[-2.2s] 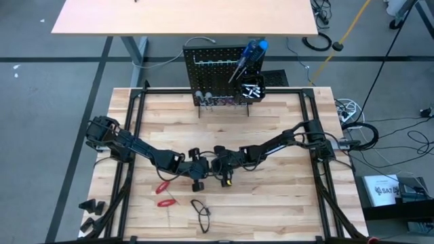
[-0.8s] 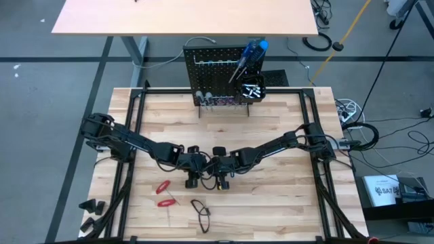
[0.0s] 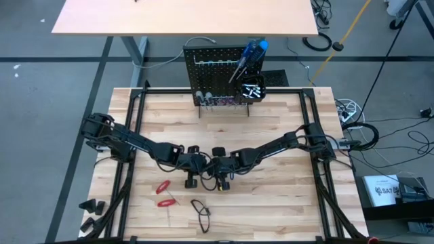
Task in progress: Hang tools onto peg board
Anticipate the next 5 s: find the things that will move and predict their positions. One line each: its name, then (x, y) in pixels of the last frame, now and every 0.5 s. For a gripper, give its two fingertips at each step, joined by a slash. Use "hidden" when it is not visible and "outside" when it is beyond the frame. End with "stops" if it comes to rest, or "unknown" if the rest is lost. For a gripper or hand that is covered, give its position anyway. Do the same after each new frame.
blue T-handle hex key: hidden (217, 159) (220, 161) (215, 130) (215, 104) (225, 83) (232, 67) (232, 66) (231, 67) stops
robot's left gripper: (204, 170)/(204, 170) (199, 166)/(199, 167) (198, 163)/(198, 163) (190, 150)/(190, 150) (203, 117)/(204, 117) (217, 95)/(217, 95) (227, 85)/(227, 85) (226, 84)/(226, 84) (225, 83)/(225, 83) (224, 84)/(224, 85) (223, 86)/(226, 88)
robot's right gripper: (211, 173)/(210, 171) (214, 172)/(213, 164) (232, 162)/(232, 155) (244, 150)/(246, 143) (245, 144)/(249, 137) stops

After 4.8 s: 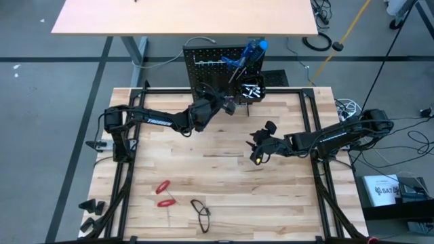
red T-handle hex key: (167, 192) (167, 192) (167, 192) (167, 192) (167, 192) hidden hidden hidden hidden (202, 164) (203, 156)
robot's left gripper: (224, 86)/(225, 87) (219, 86)/(225, 89) (213, 101)/(219, 106) (200, 156)/(200, 164) (172, 178)/(173, 185) (169, 189)/(165, 196) (170, 190)/(164, 195) (168, 191)/(166, 193) (184, 178)/(184, 179) (211, 162)/(211, 163) (205, 153)/(205, 153)
robot's right gripper: (246, 141)/(250, 135) (246, 142)/(249, 136) (246, 142)/(249, 136) (245, 144)/(248, 138) (243, 145)/(246, 138) (243, 145)/(246, 138) (243, 145)/(246, 138) (243, 145)/(247, 138) (242, 144)/(245, 138) (241, 145)/(244, 139) (240, 154)/(241, 147)

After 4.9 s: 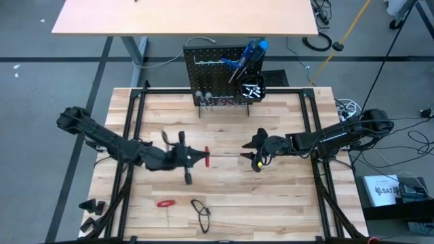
red T-handle hex key: (205, 157) (192, 151) (186, 152) (186, 156) (189, 157) (193, 159) (192, 161) (190, 161) (186, 156) (183, 151) (181, 147)
robot's left gripper: (210, 154)/(210, 154) (186, 139)/(186, 139) (189, 153)/(189, 153) (188, 155)/(188, 155) (194, 157)/(194, 157) (196, 159)/(196, 159) (197, 158)/(196, 159) (192, 151)/(188, 156) (184, 136)/(181, 141) (179, 148)/(176, 156) (181, 147)/(180, 155)
robot's right gripper: (240, 154)/(242, 147) (229, 156)/(228, 148) (195, 155)/(194, 152) (193, 151)/(190, 152) (192, 151)/(189, 152) (193, 150)/(189, 151) (192, 151)/(192, 151) (200, 151)/(200, 151) (212, 115)/(212, 115) (186, 146)/(186, 146) (182, 150)/(182, 150)

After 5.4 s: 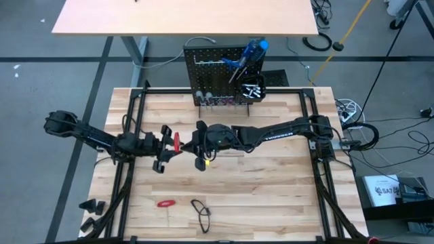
red T-handle hex key: (181, 144) (181, 144) (182, 146) (183, 147) (183, 147) (185, 143) (192, 123) (206, 95) (215, 78) (220, 71) (221, 67)
robot's left gripper: (184, 144)/(182, 152) (185, 144)/(184, 147) (185, 148)/(185, 148) (185, 150)/(185, 150) (186, 150)/(186, 150) (188, 147)/(188, 151) (186, 136)/(188, 141) (178, 127)/(181, 130) stops
robot's right gripper: (181, 147)/(181, 147) (182, 147)/(182, 147) (182, 149)/(183, 147) (185, 154)/(185, 147) (185, 152)/(185, 151) (185, 148)/(185, 148) (192, 129)/(192, 129) (206, 97)/(206, 97) (214, 79)/(214, 79) (219, 74)/(219, 74) (220, 70)/(220, 70)

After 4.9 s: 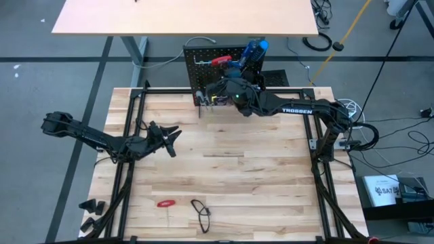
robot's left gripper: (179, 127)/(182, 131) (179, 127)/(182, 131) (179, 127)/(182, 131) (179, 127)/(182, 131) (179, 127)/(182, 131) (180, 128)/(183, 132) (188, 151)/(187, 157) (186, 169)/(185, 175) (169, 203)/(171, 206) (164, 209)/(168, 213) (163, 211)/(167, 214)
robot's right gripper: (220, 71)/(220, 71) (221, 69)/(221, 69) (221, 68)/(221, 68) (218, 71)/(223, 69) (215, 81)/(223, 77) (209, 101)/(216, 96) (208, 156)/(212, 148) (218, 174)/(221, 166) (213, 178)/(216, 169) (215, 184)/(217, 175) (214, 183)/(216, 175)

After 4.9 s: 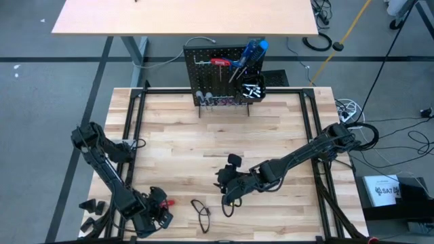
robot's left gripper: (164, 210)/(168, 214) (164, 214)/(168, 217) (166, 221)/(170, 224) (166, 216)/(171, 218) (170, 208)/(175, 210) (166, 208)/(172, 210) (169, 210)/(173, 213) (168, 210)/(173, 213) (167, 211)/(173, 214) (173, 210)/(178, 211) (174, 213)/(179, 214)
robot's right gripper: (214, 183)/(216, 175) (216, 190)/(218, 182) (221, 203)/(223, 193) (223, 204)/(224, 194) (223, 203)/(224, 194) (224, 203)/(224, 194) (224, 203)/(225, 194) (224, 203)/(225, 194) (225, 204)/(226, 194) (225, 204)/(226, 194) (228, 202)/(229, 193)

